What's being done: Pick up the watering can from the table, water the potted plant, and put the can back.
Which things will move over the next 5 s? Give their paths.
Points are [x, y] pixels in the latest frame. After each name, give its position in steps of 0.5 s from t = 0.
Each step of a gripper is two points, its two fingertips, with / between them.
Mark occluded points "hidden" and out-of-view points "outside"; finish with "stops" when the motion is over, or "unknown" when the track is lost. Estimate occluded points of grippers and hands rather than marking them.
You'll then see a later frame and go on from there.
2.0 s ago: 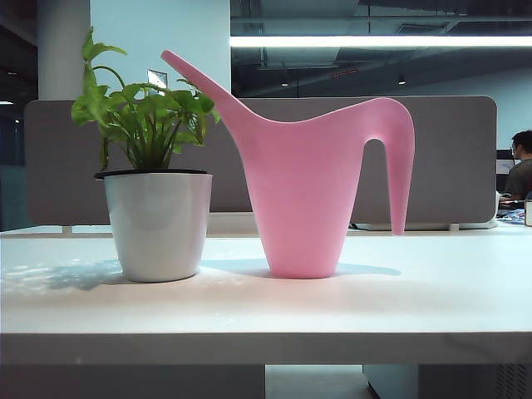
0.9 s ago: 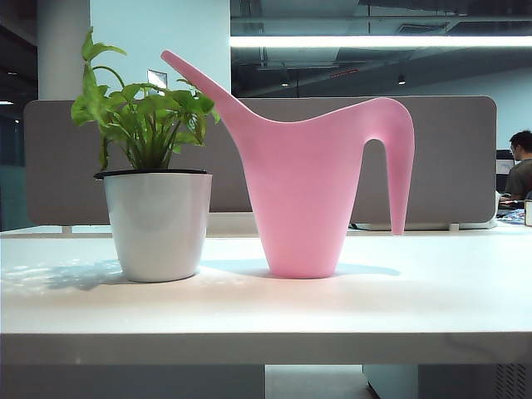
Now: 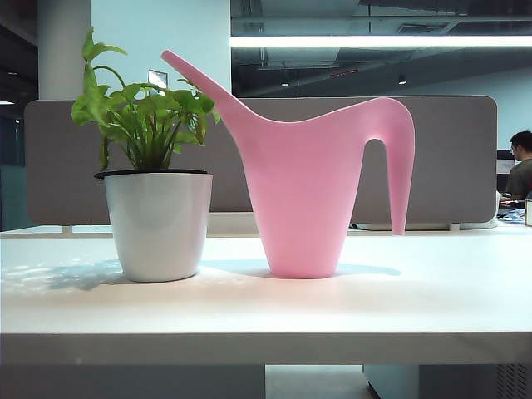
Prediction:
pink watering can: [304, 174] [304, 174] [304, 174] [304, 174] [304, 174] [304, 174] [304, 174] [308, 174] [322, 170] [330, 84] [345, 69]
robot's right gripper: outside outside outside [466, 62]/[472, 62] [422, 93]/[454, 93] [399, 156]/[445, 155] [368, 157]/[411, 159] [374, 168]/[412, 169] [404, 162]/[419, 162] [389, 55]/[403, 51] [388, 20]/[400, 12]

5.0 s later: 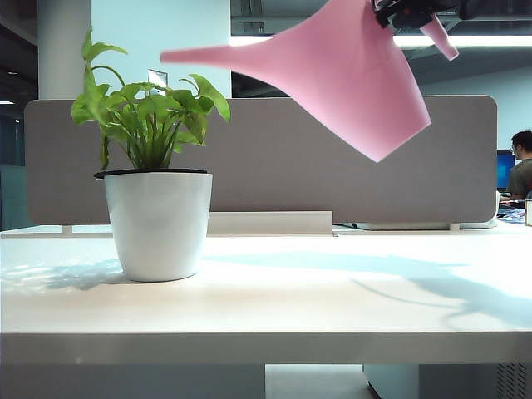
pink watering can: [343, 68] [366, 76] [373, 59] [380, 62] [368, 57] [366, 73] [377, 81] [375, 80] [353, 85] [354, 119] [343, 170]
robot's right gripper: [388, 20]/[400, 13] [383, 11]/[392, 0] outside outside outside [383, 4]/outside [387, 3]/outside outside [391, 29]/[401, 20] [429, 104]/[444, 104] [417, 167]/[431, 168]

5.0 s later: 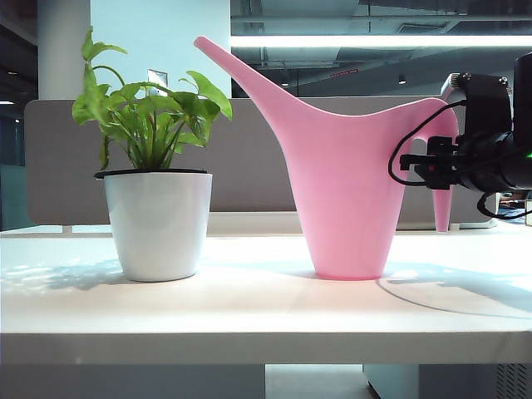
robot's right gripper: [417, 167]/[431, 168] [404, 187]/[441, 188] [486, 157]/[503, 158] outside outside outside stops

